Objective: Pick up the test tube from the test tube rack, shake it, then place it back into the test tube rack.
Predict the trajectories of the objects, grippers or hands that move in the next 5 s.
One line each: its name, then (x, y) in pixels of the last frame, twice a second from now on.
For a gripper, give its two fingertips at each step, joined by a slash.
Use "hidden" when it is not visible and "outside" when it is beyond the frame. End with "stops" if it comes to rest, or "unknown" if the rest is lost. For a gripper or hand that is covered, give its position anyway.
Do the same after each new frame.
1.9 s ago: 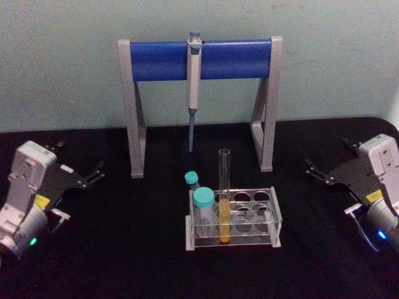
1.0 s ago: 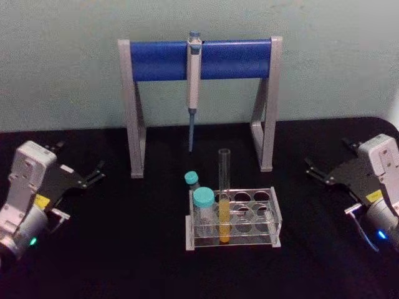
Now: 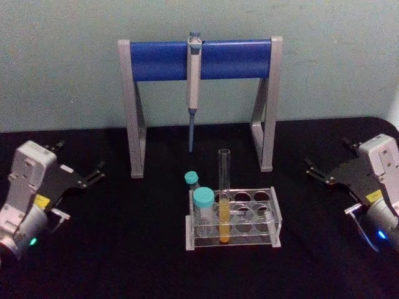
robot's right gripper: (309, 160)/(345, 140) (309, 160)/(345, 140) (307, 169)/(342, 148) (275, 188)/(308, 166) (236, 190)/(265, 169) (215, 182)/(243, 162) (210, 183)/(238, 163) (210, 184)/(238, 164) (211, 182)/(236, 164) (218, 177)/(230, 168) (222, 175)/(228, 171)

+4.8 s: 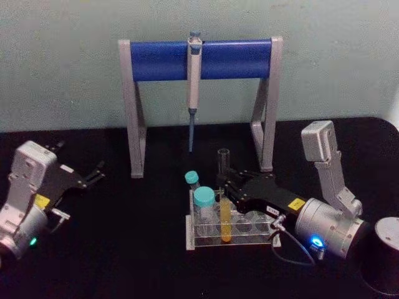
glass test tube with orange liquid: (225, 195) (225, 195) (225, 194) (227, 188) (233, 163) (241, 136) (243, 134) (245, 131) (254, 146) (234, 152) (238, 136)
robot's right gripper: (222, 175)/(228, 171) (222, 175)/(228, 171) (222, 176)/(229, 171) (226, 174)/(232, 168) (233, 146)/(241, 140) (242, 116)/(249, 111) (237, 114)/(245, 109) (241, 114)/(249, 109) (256, 135)/(263, 130) (231, 133)/(238, 128) (239, 119)/(246, 114)

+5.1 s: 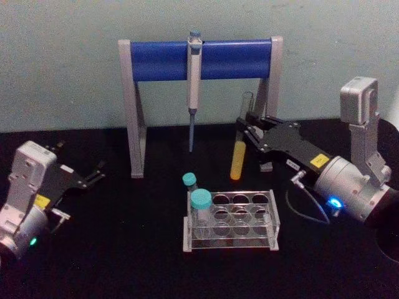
glass test tube with orange liquid: (241, 136) (256, 154) (243, 146) (230, 139) (240, 136) (251, 139) (261, 153) (253, 144) (245, 136) (241, 131) (243, 132)
robot's right gripper: (243, 119)/(250, 114) (254, 138)/(261, 133) (229, 144)/(236, 138) (231, 121)/(238, 116) (238, 118)/(245, 113) (254, 118)/(262, 113) (259, 141)/(266, 135) (230, 139)/(237, 132) (230, 118)/(237, 112) (244, 114)/(251, 109) (244, 116)/(251, 111)

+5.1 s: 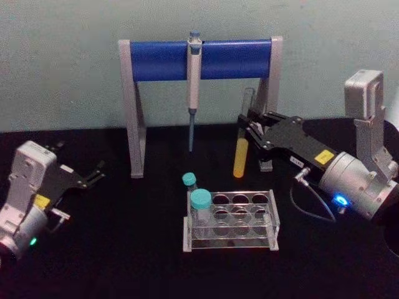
glass test tube with orange liquid: (244, 133) (239, 146) (235, 160) (231, 174) (228, 182) (225, 189) (224, 197) (223, 202) (222, 201) (221, 197) (221, 197)
robot's right gripper: (244, 116)/(251, 111) (242, 123)/(249, 118) (233, 145)/(239, 139) (230, 157)/(237, 151) (226, 163)/(233, 157) (223, 173)/(230, 167) (222, 182)/(228, 176) (221, 188)/(228, 182) (222, 187)/(228, 181) (214, 193)/(233, 175) (210, 198)/(238, 172)

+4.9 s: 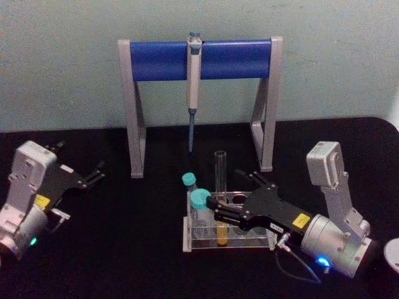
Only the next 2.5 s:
robot's right gripper: (210, 198)/(238, 172) (213, 185)/(241, 159) (259, 137)/(298, 114) (297, 157)/(339, 145) (296, 190)/(335, 181) (293, 196)/(331, 187)

